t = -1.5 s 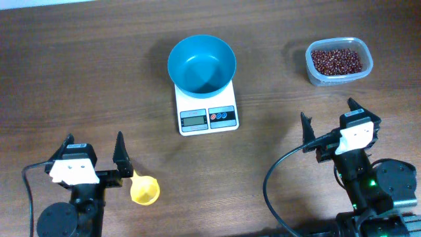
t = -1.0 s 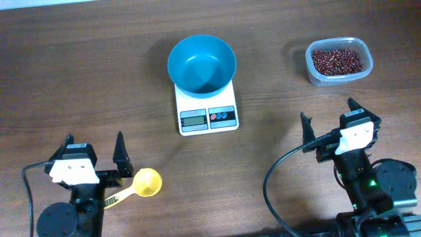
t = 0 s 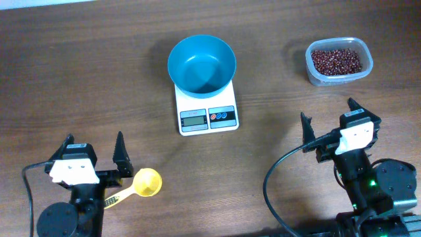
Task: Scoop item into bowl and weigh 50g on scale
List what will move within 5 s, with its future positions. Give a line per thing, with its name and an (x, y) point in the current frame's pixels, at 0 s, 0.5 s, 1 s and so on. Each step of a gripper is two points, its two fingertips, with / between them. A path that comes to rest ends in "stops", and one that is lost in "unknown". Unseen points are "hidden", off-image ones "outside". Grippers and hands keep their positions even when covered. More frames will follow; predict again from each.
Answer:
robot's left gripper: (73, 136)/(120, 133) (73, 136)/(120, 133) (85, 143)/(131, 144) (63, 148)/(118, 152) (112, 144)/(157, 168) (92, 140)/(134, 133) (76, 144)/(122, 128) (101, 166)/(141, 150) (104, 157)/(143, 143) (106, 145)/(146, 148) (106, 156)/(144, 164)

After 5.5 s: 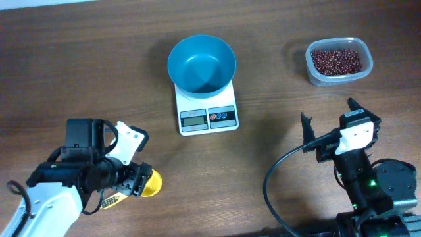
yellow measuring scoop: (137, 187) (138, 186) (151, 177) (162, 168) (163, 167) (163, 167) (163, 166) (164, 166) (166, 164) (161, 166) (153, 162)
robot's left gripper: (125, 163)/(151, 174) (131, 166)/(149, 174) (149, 163)/(149, 163) (148, 155)/(150, 155) (134, 156)/(163, 146) (128, 160)/(151, 153) (133, 161)/(152, 155) (147, 157)/(147, 157) (158, 156)/(158, 156) (150, 173)/(150, 173) (118, 162)/(118, 162)

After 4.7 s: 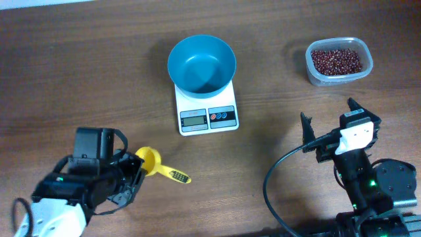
yellow measuring scoop: (158, 165) (150, 160) (142, 155) (141, 153) (148, 154) (161, 158) (171, 158) (172, 158) (173, 157) (201, 161) (231, 166)
robot's left gripper: (145, 172)/(145, 172) (118, 165)/(118, 165) (124, 165)/(124, 165) (125, 165)/(125, 165) (136, 169)/(136, 169) (149, 169)/(149, 169) (157, 170)/(157, 170) (160, 170)/(160, 170) (161, 170)/(161, 170) (134, 159)/(148, 132) (116, 175)/(144, 138)
robot's right gripper: (303, 114)/(348, 100) (300, 114)/(340, 102) (270, 151)/(271, 148) (263, 116)/(267, 129) (181, 153)/(198, 153) (174, 158)/(184, 160) (177, 156)/(183, 158) (178, 157)/(183, 158) (182, 159)/(182, 159) (191, 162)/(191, 162) (263, 163)/(263, 163)

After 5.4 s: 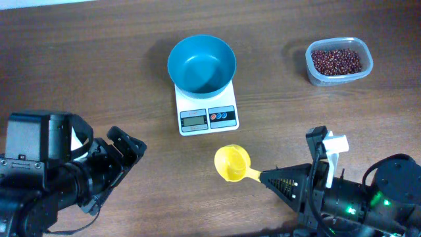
yellow measuring scoop: (242, 168) (264, 144) (307, 115) (325, 128) (328, 132) (334, 136) (336, 135) (337, 135) (338, 135) (344, 134) (382, 120)
robot's left gripper: (116, 182)/(144, 145) (113, 182)/(141, 145) (107, 181)/(137, 144) (131, 147)/(131, 147) (205, 136)/(205, 136) (218, 122)/(218, 122) (214, 112)/(214, 112) (214, 114)/(214, 114) (214, 114)/(214, 114) (163, 97)/(163, 97) (186, 122)/(186, 122)
robot's right gripper: (262, 176)/(262, 176) (284, 141)/(284, 141) (318, 128)/(318, 128) (336, 142)/(336, 142) (339, 150)/(340, 150) (344, 149)/(344, 149) (345, 148)/(345, 148) (346, 147)/(346, 147) (346, 147)/(346, 148) (352, 146)/(352, 146) (384, 134)/(384, 134)

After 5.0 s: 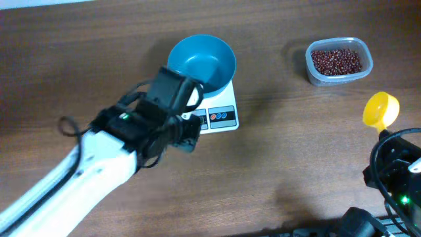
yellow measuring scoop: (382, 120) (385, 118) (385, 118) (385, 118) (385, 118) (385, 118) (358, 85) (330, 51) (320, 29) (327, 37) (325, 38)
robot's left gripper: (186, 122)/(186, 122) (216, 118)/(216, 118) (214, 113)/(214, 113) (216, 115)/(216, 115) (212, 120)/(212, 120) (123, 60)/(123, 60) (112, 61)/(112, 61) (93, 78)/(140, 79) (110, 93)/(151, 121) (143, 98)/(176, 131) (136, 111)/(169, 142)
robot's right gripper: (384, 134)/(384, 134) (386, 131)/(387, 132) (387, 132)/(387, 132) (386, 132)/(387, 132) (387, 132)/(387, 132) (386, 132)/(387, 132) (376, 93)/(376, 93) (329, 64)/(329, 64) (325, 35)/(325, 35) (329, 42)/(329, 42) (329, 42)/(329, 42)

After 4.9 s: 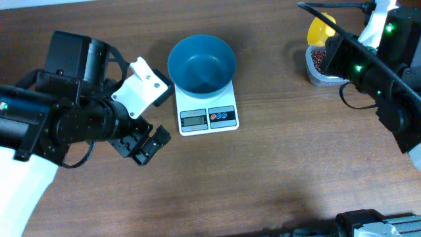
yellow measuring scoop: (326, 38) (325, 41) (352, 62) (352, 61) (348, 58) (347, 59) (342, 61) (340, 63) stops
robot's left gripper: (136, 107)/(169, 139) (137, 117)/(169, 148) stops
robot's right gripper: (329, 42)/(329, 42) (329, 48)/(330, 48) (356, 64)/(356, 64) (356, 63)/(356, 63) (351, 55)/(351, 55) (359, 55)/(359, 55) (347, 63)/(347, 63) (342, 67)/(342, 67) (337, 73)/(337, 73) (340, 75)/(340, 75) (339, 72)/(339, 72)

